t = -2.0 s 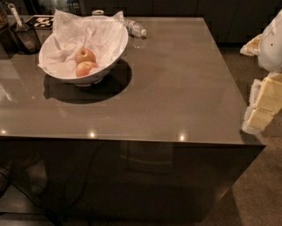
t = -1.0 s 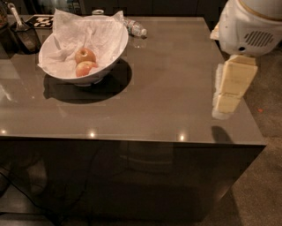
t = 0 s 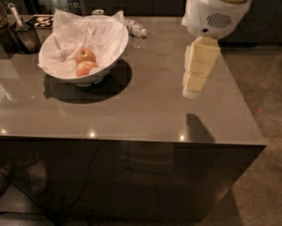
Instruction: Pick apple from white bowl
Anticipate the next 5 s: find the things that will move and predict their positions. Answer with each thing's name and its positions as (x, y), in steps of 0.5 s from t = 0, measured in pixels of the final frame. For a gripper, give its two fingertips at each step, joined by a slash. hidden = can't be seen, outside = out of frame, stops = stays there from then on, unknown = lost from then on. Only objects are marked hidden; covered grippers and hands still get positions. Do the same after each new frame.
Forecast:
robot gripper: (190, 95)/(183, 23) (165, 70)/(160, 2) (158, 63)/(154, 0) (139, 51)/(137, 0) (122, 36)/(121, 0) (112, 43)/(112, 2) (104, 48)/(105, 7) (99, 56)/(99, 14) (92, 67)/(93, 25) (86, 70)/(89, 29) (79, 66)/(83, 26)

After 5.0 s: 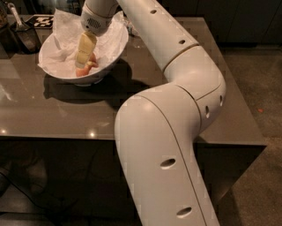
robot gripper: (79, 66)/(83, 26) (79, 66)/(83, 27) (80, 66)/(84, 28) (81, 68)/(85, 31) (83, 73)/(87, 35) (85, 74)/(88, 37) (86, 76)/(89, 38) (87, 77)/(90, 40) (89, 78)/(92, 42) stops

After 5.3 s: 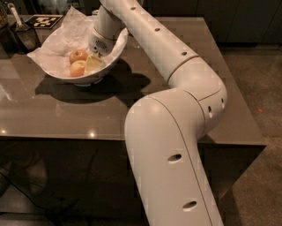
brownish red apple: (80, 59) (80, 59) (79, 59) (81, 58) (85, 58) (90, 59) stops
red-yellow apple: (80, 70) (80, 70) (80, 70) (80, 69) (76, 66) (71, 63) stops
white paper liner: (79, 46) (79, 46) (79, 46) (81, 46) (83, 48) (85, 50) stops
robot gripper: (89, 79)/(90, 45) (88, 78)/(89, 44) (87, 78)/(89, 44) (87, 76)/(89, 43) (89, 67)/(90, 47) (90, 60)/(91, 52) (91, 60)/(91, 52) (90, 64)/(92, 46) (89, 75)/(92, 30) (88, 70)/(91, 25) (87, 65)/(90, 21)

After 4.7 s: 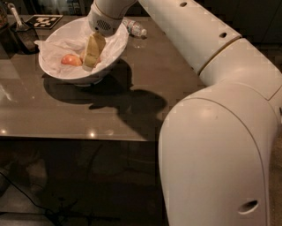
robot gripper: (87, 69)/(90, 24) (87, 64)/(89, 20) (86, 59)/(88, 17) (84, 55)/(87, 15) (77, 58)/(84, 21) (73, 62)/(82, 26) (76, 63)/(85, 27) (83, 65)/(91, 33) (83, 64)/(91, 36) (84, 61)/(88, 45) (84, 62)/(88, 46)

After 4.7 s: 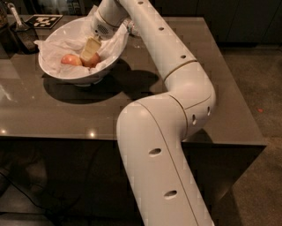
brownish red apple: (91, 59) (91, 59) (91, 59) (91, 59) (90, 59) (89, 59) (88, 60) (87, 60) (87, 59) (88, 56) (90, 51)
robot gripper: (84, 60)/(88, 49) (84, 63)/(89, 45) (83, 66)/(89, 42) (83, 68)/(90, 41) (84, 69)/(90, 42) (84, 70)/(90, 44) (84, 71)/(89, 46) (83, 71)/(88, 48) (83, 69)/(88, 48) (84, 66)/(89, 46) (85, 60)/(90, 41)

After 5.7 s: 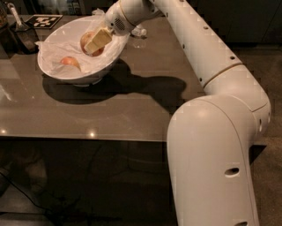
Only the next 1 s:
brownish red apple: (92, 44) (92, 36) (91, 24)
robot gripper: (88, 52)/(92, 35) (88, 44)/(92, 27) (86, 33)/(90, 15)

